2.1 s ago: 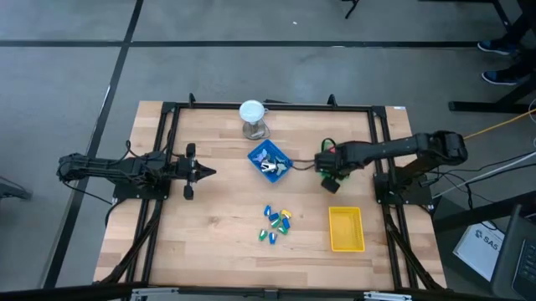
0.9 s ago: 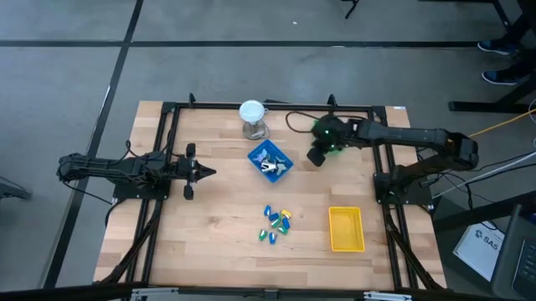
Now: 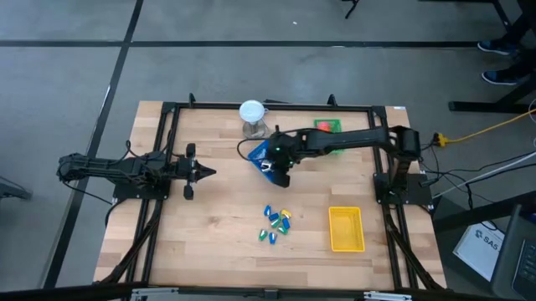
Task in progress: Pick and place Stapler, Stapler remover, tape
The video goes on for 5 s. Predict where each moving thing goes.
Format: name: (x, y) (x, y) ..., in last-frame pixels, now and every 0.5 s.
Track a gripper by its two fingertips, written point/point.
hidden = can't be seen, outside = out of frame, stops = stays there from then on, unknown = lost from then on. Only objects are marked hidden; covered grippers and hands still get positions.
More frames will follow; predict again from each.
blue basket of staple removers: (270, 161) (270, 161) (280, 155) (288, 155) (292, 156) (293, 155) (295, 154) (301, 150) (303, 148) stops
robot's right gripper: (271, 169)/(271, 168) (273, 157)/(273, 156) (286, 153)/(286, 153) (297, 152)/(298, 152) (294, 145)/(294, 145) (271, 162)/(271, 161) (278, 157)/(278, 157) (284, 140)/(284, 140) (291, 163)/(291, 162) (301, 176)/(301, 176) (304, 157)/(304, 157)

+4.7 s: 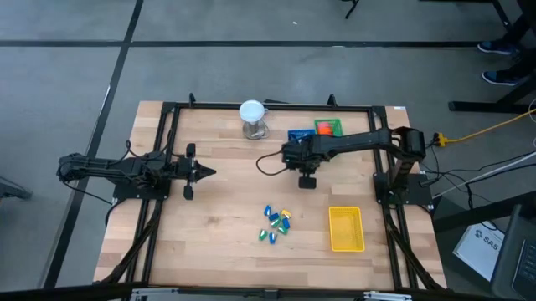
yellow plastic basket: (346, 229) (346, 229) (346, 229) (346, 229) (346, 229) (346, 229) (346, 229) (346, 229) (340, 227) (326, 219) (312, 210)
robot's right gripper: (305, 168)/(305, 168) (305, 163)/(305, 162) (314, 199)/(314, 199) (328, 228)/(329, 227) (336, 232)/(337, 232) (323, 220)/(323, 219) (329, 219)/(330, 219) (342, 231)/(342, 230) (332, 224)/(332, 223) (313, 210)/(313, 210) (299, 181)/(299, 180)

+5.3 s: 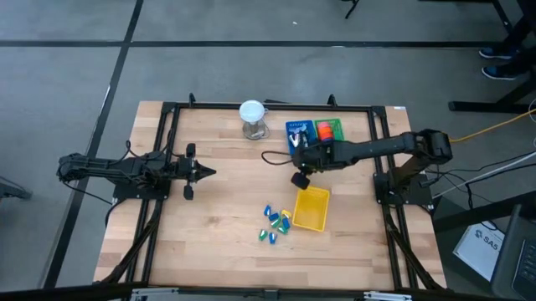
yellow plastic basket: (311, 208) (311, 208) (311, 207) (311, 207) (307, 193) (305, 179) stops
robot's right gripper: (299, 165)/(299, 165) (302, 209)/(302, 208) (319, 235)/(319, 235) (319, 238)/(319, 237) (305, 220)/(305, 219) (297, 198)/(297, 198) (281, 192)/(281, 192) (281, 192)/(281, 190) (272, 191)/(272, 183) (258, 188)/(258, 179) (251, 190)/(251, 180)

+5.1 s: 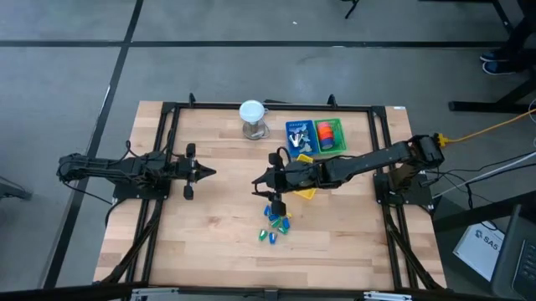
robot's right gripper: (252, 194)/(252, 184) (259, 215)/(259, 205) (265, 233)/(264, 223) (272, 226)/(271, 217) (275, 221)/(274, 212) (274, 217)/(273, 208) (272, 212)/(271, 204) (273, 214)/(272, 205) stops

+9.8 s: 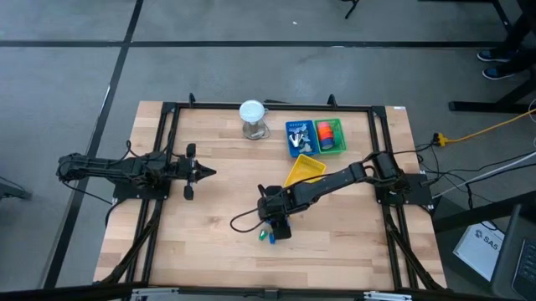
blue mini stapler: (271, 220) hidden hidden hidden hidden hidden hidden hidden hidden hidden (301, 191)
robot's right gripper: (271, 223)/(269, 213) (270, 219)/(270, 215) (273, 217)/(272, 214) (275, 213)/(275, 210) (277, 203)/(276, 200) (279, 199)/(278, 196) (288, 192)/(287, 189) (294, 189)/(294, 186) (293, 188)/(294, 185) (293, 187)/(294, 183) (291, 190)/(295, 179)

